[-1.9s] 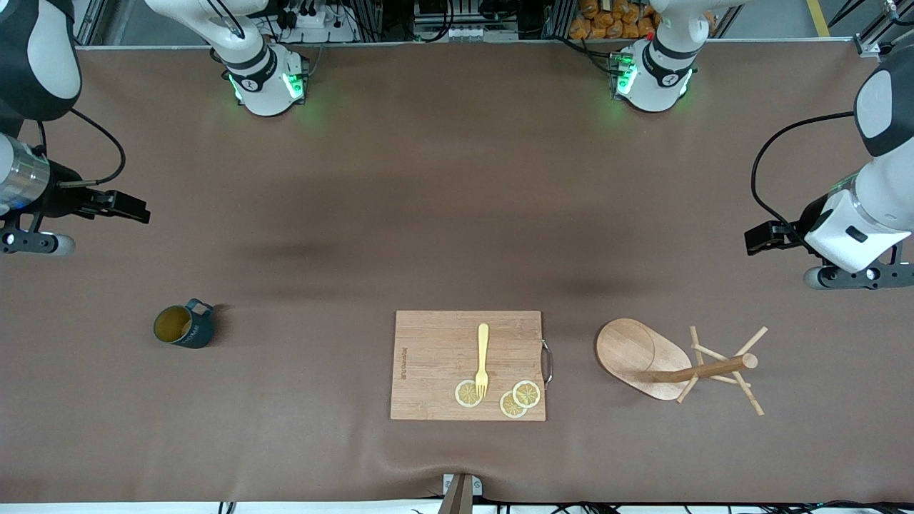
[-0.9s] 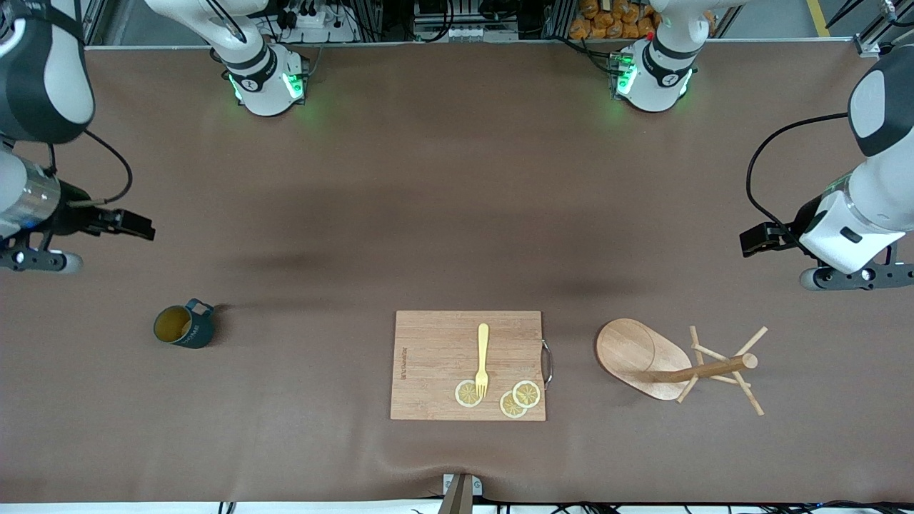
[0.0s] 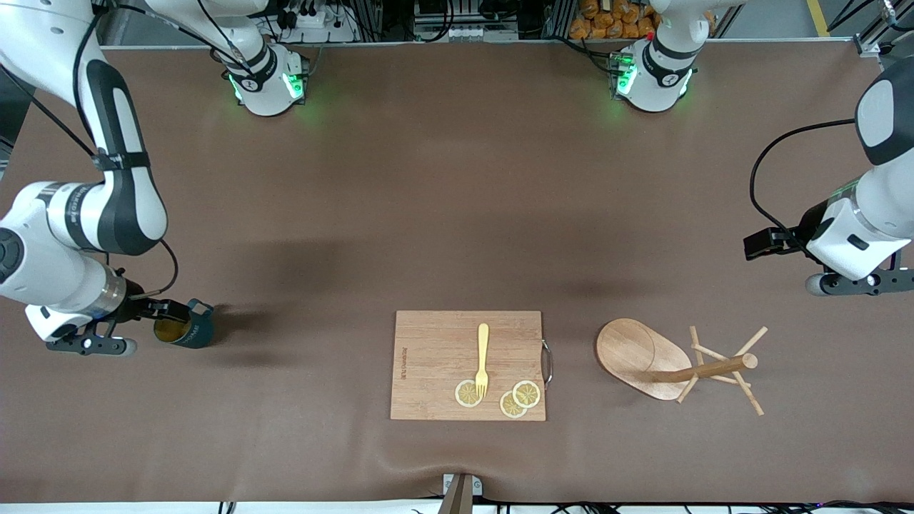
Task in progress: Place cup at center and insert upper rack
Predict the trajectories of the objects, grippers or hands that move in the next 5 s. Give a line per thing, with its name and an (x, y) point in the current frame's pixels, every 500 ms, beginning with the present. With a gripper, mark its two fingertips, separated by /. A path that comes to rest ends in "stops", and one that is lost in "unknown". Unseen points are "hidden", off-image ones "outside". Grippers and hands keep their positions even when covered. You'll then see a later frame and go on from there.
dark teal mug: (184, 326) (184, 326) (184, 326) (184, 326) (186, 330) (222, 337) (295, 327) hidden (426, 258) (457, 224) (479, 195)
robot's right gripper: (139, 315)/(182, 318) (158, 331)/(195, 334) (168, 334)/(197, 336) (179, 330)/(194, 331) (188, 329)/(190, 329) (225, 334)/(226, 334) (298, 319)/(300, 318) (379, 284)/(381, 283) (426, 247)/(428, 246) (468, 203)/(469, 201) (487, 176)/(487, 175)

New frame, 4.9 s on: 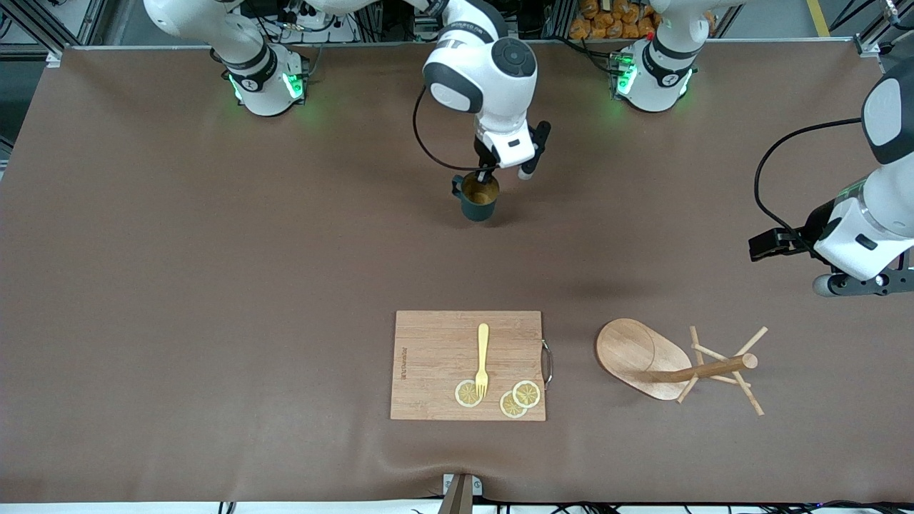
dark teal mug: (477, 197) (491, 177) (499, 164) (506, 160) (504, 168) (497, 180) stops
robot's right gripper: (485, 179)/(485, 178) (498, 158)/(499, 157) (507, 144)/(507, 143) (514, 141)/(514, 140) (510, 151)/(510, 150) (504, 162)/(505, 161) (503, 167)/(506, 157) (503, 178)/(511, 157) (501, 188)/(514, 157) (446, 208)/(473, 177) (292, 220)/(342, 195)

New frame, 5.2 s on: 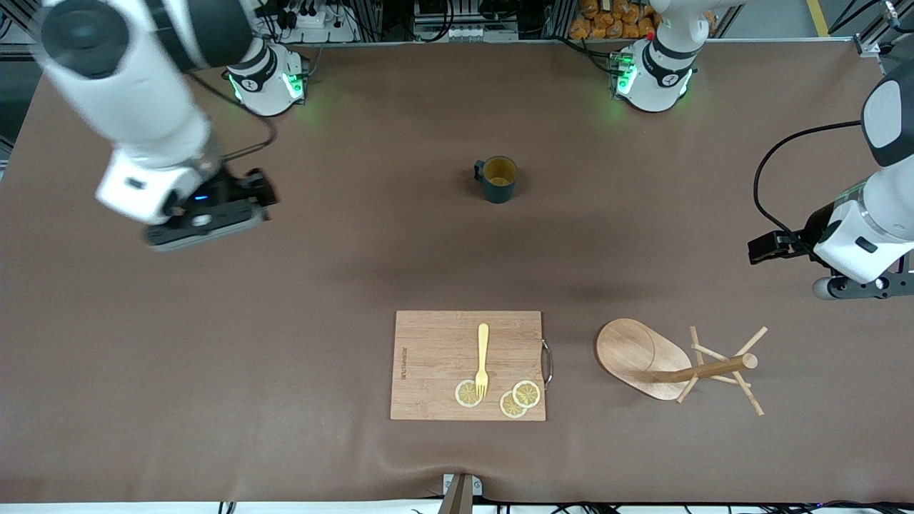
robot's left gripper: (753, 260)/(807, 256) (749, 260)/(804, 257) (732, 259)/(786, 257) (658, 244)/(709, 234) (539, 198)/(584, 175) (462, 161)/(498, 131) (435, 161)/(463, 133) (447, 168)/(469, 139) (467, 183)/(484, 152) (475, 185)/(487, 162) (480, 177)/(484, 170)
robot's right gripper: (206, 233)/(264, 216) (109, 223)/(166, 217) (44, 226)/(99, 219) (30, 226)/(89, 221) (36, 230)/(94, 225) (35, 245)/(91, 241) (31, 250)/(86, 248) stops

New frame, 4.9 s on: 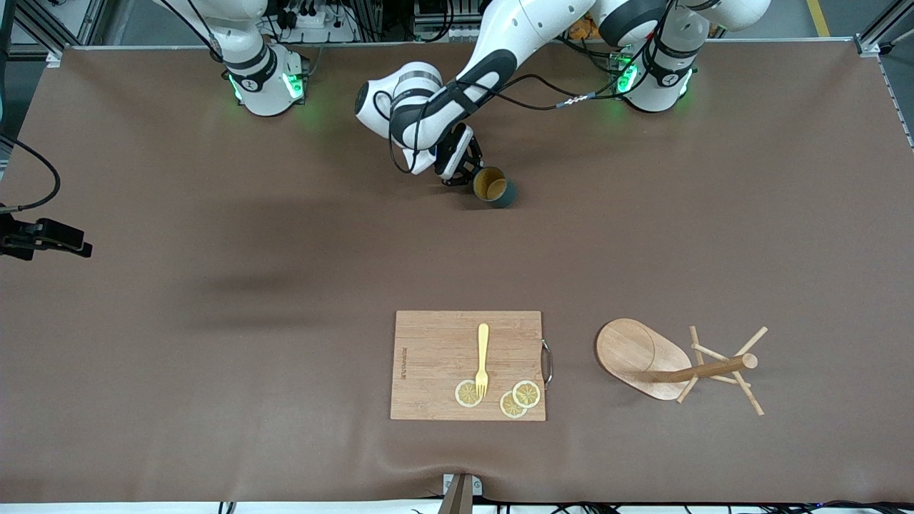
dark teal mug: (494, 187) (486, 191) (506, 217) (528, 244) (550, 271) (600, 279) (650, 284) (674, 293) (678, 301) (683, 310) (686, 322)
robot's left gripper: (482, 177)/(485, 170) (474, 180)/(478, 173) (459, 195)/(464, 187) (482, 226)/(487, 217) (531, 251)/(536, 242) (598, 258)/(601, 248) (663, 260)/(664, 251) (688, 270)/(687, 261) (692, 278)/(691, 270) (696, 287)/(694, 279) (696, 300)/(693, 292)
robot's right gripper: (34, 255)/(88, 252) (34, 255)/(88, 252) (38, 256)/(92, 253) (51, 259)/(105, 253) stops

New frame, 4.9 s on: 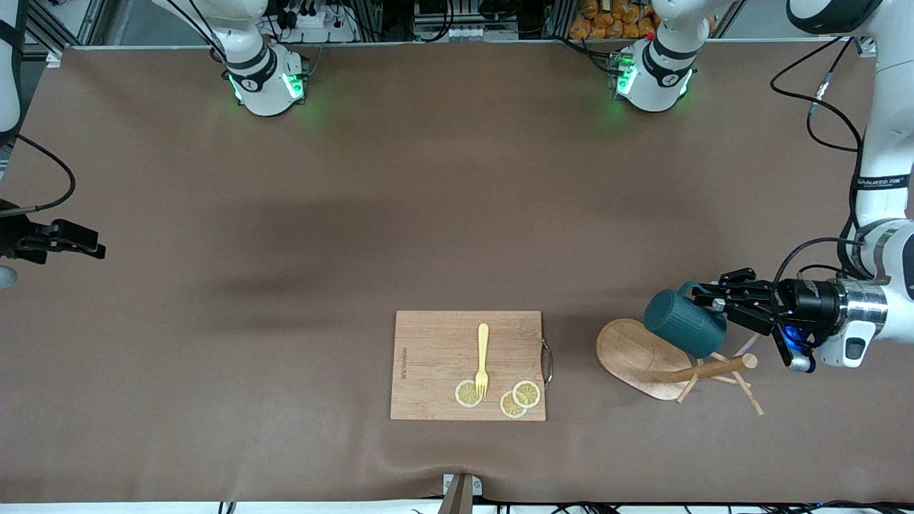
dark teal mug: (685, 321) (687, 326) (688, 328) (693, 334) (702, 338) (707, 340) (695, 364) (693, 364) (692, 360) stops
robot's left gripper: (696, 298)/(694, 290) (696, 302)/(694, 294) (699, 304)/(696, 296) (703, 311)/(700, 303) (713, 317)/(709, 308) (718, 318)/(714, 310) (723, 327)/(711, 305) (732, 334)/(712, 299) (718, 316)/(716, 289) (706, 278)/(739, 264) (719, 243)/(773, 239)
robot's right gripper: (47, 258)/(101, 253) (47, 258)/(101, 253) (47, 258)/(101, 253) (47, 258)/(102, 254) (48, 259)/(102, 254) (48, 259)/(102, 254) (48, 259)/(102, 254) (49, 259)/(103, 254) (56, 260)/(110, 255) (54, 264)/(111, 256) (73, 257)/(132, 246)

